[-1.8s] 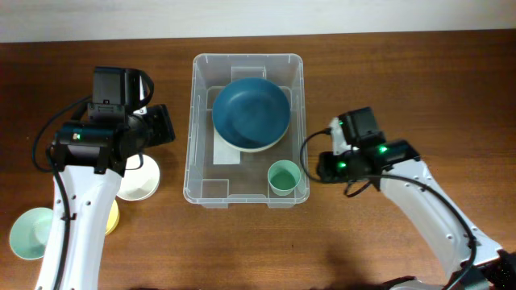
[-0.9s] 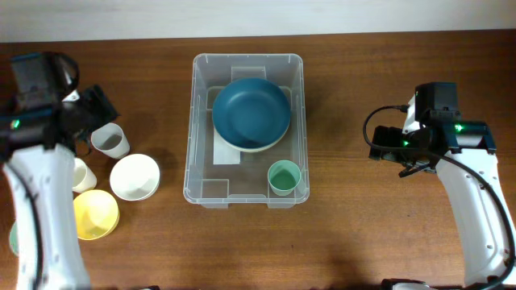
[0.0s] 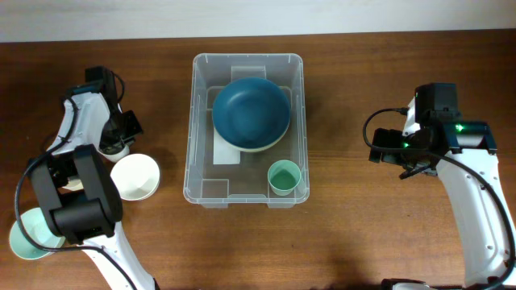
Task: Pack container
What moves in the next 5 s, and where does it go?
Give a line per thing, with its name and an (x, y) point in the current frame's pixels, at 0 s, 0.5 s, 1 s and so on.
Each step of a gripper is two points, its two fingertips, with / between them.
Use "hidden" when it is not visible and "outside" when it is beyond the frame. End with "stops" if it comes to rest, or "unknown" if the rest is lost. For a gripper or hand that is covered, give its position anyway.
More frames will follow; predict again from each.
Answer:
grey cup: (114, 145) (114, 112) (173, 104) hidden hidden (256, 158) (264, 163) (272, 169) (280, 174) stops
robot's left gripper: (129, 145)/(130, 145) (129, 107)/(130, 106) (192, 102)/(193, 101) (181, 141)/(183, 141) (203, 147)/(204, 147) (272, 160)/(273, 160) (292, 159)/(294, 159) (290, 170)/(306, 174) (233, 144)/(255, 145) (71, 136)/(104, 115) (73, 171)/(100, 151)

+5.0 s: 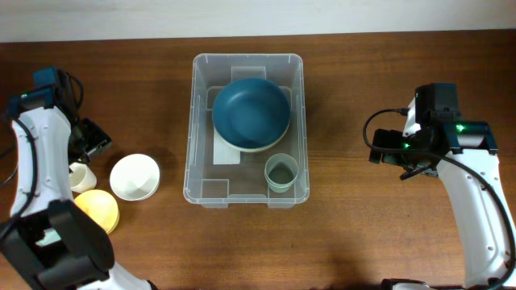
cream cup: (75, 175) (75, 175) (79, 178) (65, 151) hidden hidden hidden (279, 165) (281, 169) stops
small yellow bowl: (93, 214) (93, 214) (101, 228) stops
robot's left gripper: (73, 171)/(100, 151) (69, 178)/(93, 159) (95, 177)/(95, 177) (80, 139)/(81, 139) (189, 116)/(190, 116) (269, 141)/(270, 141) (286, 151)/(287, 152) (293, 167)/(295, 167) (264, 146)/(278, 149) (126, 122)/(163, 96) (128, 157)/(158, 130)
robot's right gripper: (373, 153)/(413, 162) (373, 152)/(413, 162) (373, 153)/(413, 162) (373, 152)/(413, 162) (373, 153)/(413, 163) (382, 155)/(425, 168) (398, 156)/(438, 175) stops

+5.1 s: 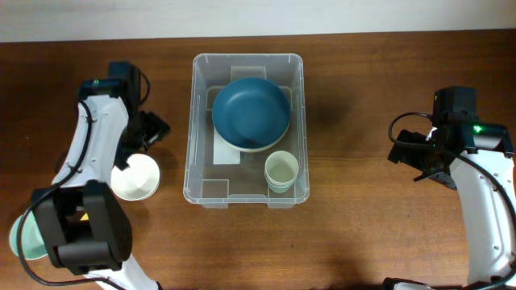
small white bowl: (135, 177) (135, 177) (135, 177) (133, 175) (152, 138) (187, 152) (219, 175) (227, 173) (231, 172) stops
robot's left gripper: (130, 167)/(160, 141) (144, 172)/(168, 151) (154, 172)/(163, 165) (155, 169)/(155, 169) (160, 119)/(161, 119) (236, 130)/(236, 130) (240, 168)/(241, 168) (210, 132)/(224, 128) (101, 173)/(133, 147) (106, 227)/(130, 198) (120, 219)/(137, 199)

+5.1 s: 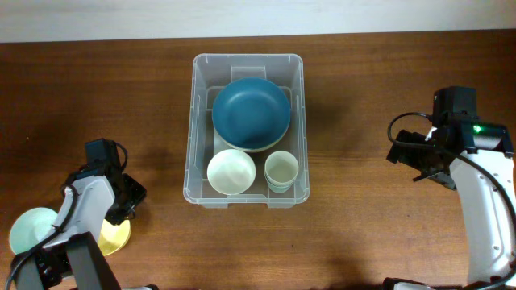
small yellow bowl: (104, 230) (108, 220) (168, 149) (216, 158) (227, 167) (231, 172) (231, 172) (231, 172) (231, 172) (231, 172) hidden
small mint green bowl: (37, 234) (37, 234) (37, 234) (37, 234) (37, 234) (37, 234) (37, 234) (38, 234) (51, 221) (117, 166) (171, 143)
robot's left gripper: (122, 216)/(136, 201) (127, 202)/(127, 202) (194, 130)/(194, 130) (247, 156)/(247, 156) (226, 159)/(246, 159) (54, 183)/(78, 148) (22, 232)/(35, 193) (55, 237)/(68, 209) (66, 220)/(66, 219) (118, 136)/(119, 136) (251, 132)/(252, 132)

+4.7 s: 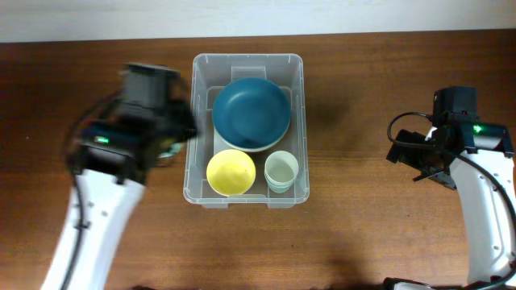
small mint green bowl: (156, 136) (181, 148) (206, 159) (231, 171) stops
robot's left gripper: (185, 118)/(185, 118) (251, 144)/(252, 144) (241, 160)/(252, 159) (187, 126)/(211, 120) (74, 131)/(98, 111) (75, 132)/(99, 112) (75, 132)/(99, 112) (80, 100)/(112, 88) (98, 107)/(143, 98) (94, 109)/(146, 104) (110, 182)/(161, 181)
robot's right gripper: (395, 156)/(436, 175) (395, 156)/(436, 175) (395, 156)/(436, 175) (396, 155)/(435, 173) (360, 106)/(366, 107) (308, 91)/(315, 90) (297, 90)/(309, 89) (345, 77)/(380, 81) (372, 84)/(410, 92) (406, 106)/(452, 121) (407, 187)/(452, 203)

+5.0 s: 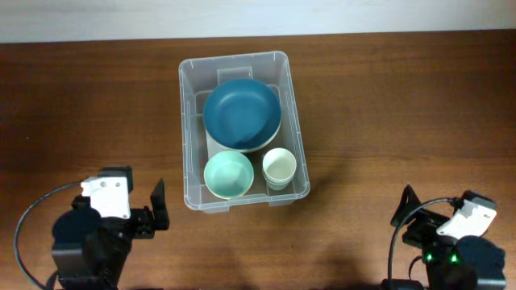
robot's left gripper: (110, 182)/(161, 181) (112, 183)/(162, 182) (112, 184)/(162, 182) (112, 184)/(162, 182) (112, 184)/(162, 182) (112, 184)/(162, 183) (129, 205)/(174, 205) (130, 180)/(175, 181) (135, 182)/(179, 184) stops
robot's right gripper: (407, 187)/(452, 203) (407, 190)/(452, 206) (384, 190)/(428, 195) (360, 176)/(403, 172) (357, 179)/(400, 174) stops

